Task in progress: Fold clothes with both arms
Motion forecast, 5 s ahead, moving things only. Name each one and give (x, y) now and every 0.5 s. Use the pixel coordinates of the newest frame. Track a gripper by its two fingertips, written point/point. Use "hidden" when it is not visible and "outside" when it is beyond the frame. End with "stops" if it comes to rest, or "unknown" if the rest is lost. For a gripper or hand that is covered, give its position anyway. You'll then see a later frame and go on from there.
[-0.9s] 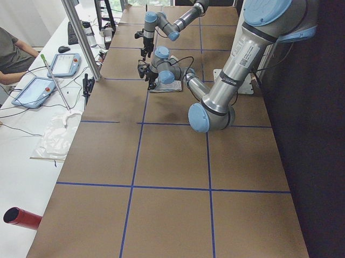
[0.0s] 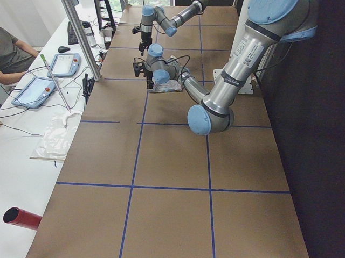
robot's left gripper: (147, 91)/(145, 79) (145, 97)/(144, 85) (145, 96)/(144, 84) (145, 96)/(144, 83) (145, 95)/(144, 83) (145, 94)/(144, 82) (139, 96)/(139, 84) (122, 120)/(127, 107) (124, 162)/(136, 148) (136, 181)/(147, 166) (148, 189)/(156, 171)
robot's right gripper: (145, 57)/(151, 53) (160, 64)/(162, 56) (162, 68)/(162, 58) (160, 67)/(159, 58) (150, 59)/(149, 50) (143, 48)/(142, 40) (147, 31)/(148, 26) (156, 16)/(155, 12) (170, 10)/(169, 6) (174, 7)/(173, 4) (176, 8)/(176, 5)

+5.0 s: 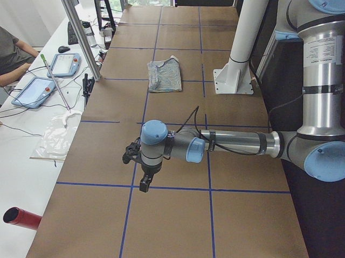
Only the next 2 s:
robot's left gripper: (148, 189)/(156, 172) (151, 186)/(158, 167) (151, 186)/(158, 167) (153, 185)/(157, 166) (154, 183)/(156, 164)

